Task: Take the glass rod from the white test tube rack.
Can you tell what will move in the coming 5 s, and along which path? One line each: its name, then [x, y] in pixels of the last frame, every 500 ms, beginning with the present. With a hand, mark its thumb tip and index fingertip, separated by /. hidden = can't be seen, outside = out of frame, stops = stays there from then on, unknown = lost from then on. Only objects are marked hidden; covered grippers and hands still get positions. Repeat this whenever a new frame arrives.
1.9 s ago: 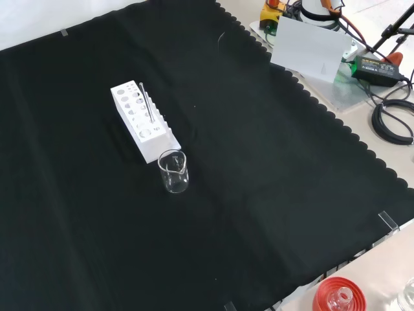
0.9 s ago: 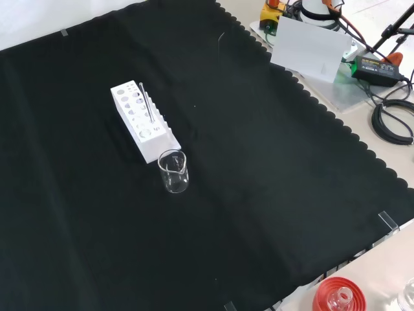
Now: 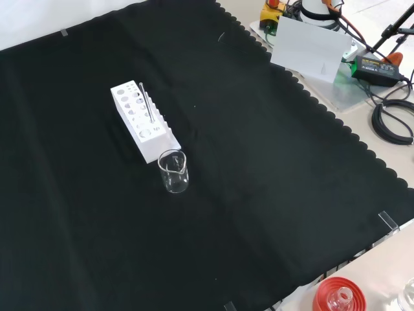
white five-fingered robot hand: outside outside outside outside outside outside [167, 1]/[129, 4] [161, 21]/[127, 26] [159, 37]/[128, 43] [158, 48]/[128, 56] [157, 58]/[128, 67]

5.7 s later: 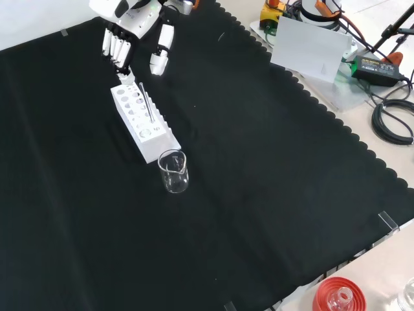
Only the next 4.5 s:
thin glass rod: [150, 113] [150, 113] [150, 113] [150, 113] [150, 113] [150, 113] [150, 113] [149, 113] [148, 104] [146, 90]
white five-fingered robot hand: [157, 73]/[129, 83] [153, 75]/[127, 84] [153, 79]/[127, 89] [153, 84]/[131, 93] [153, 89]/[135, 97] [150, 91]/[138, 99] [148, 93]/[137, 100] [144, 90]/[138, 96] [143, 74]/[138, 80] [145, 52]/[138, 58]

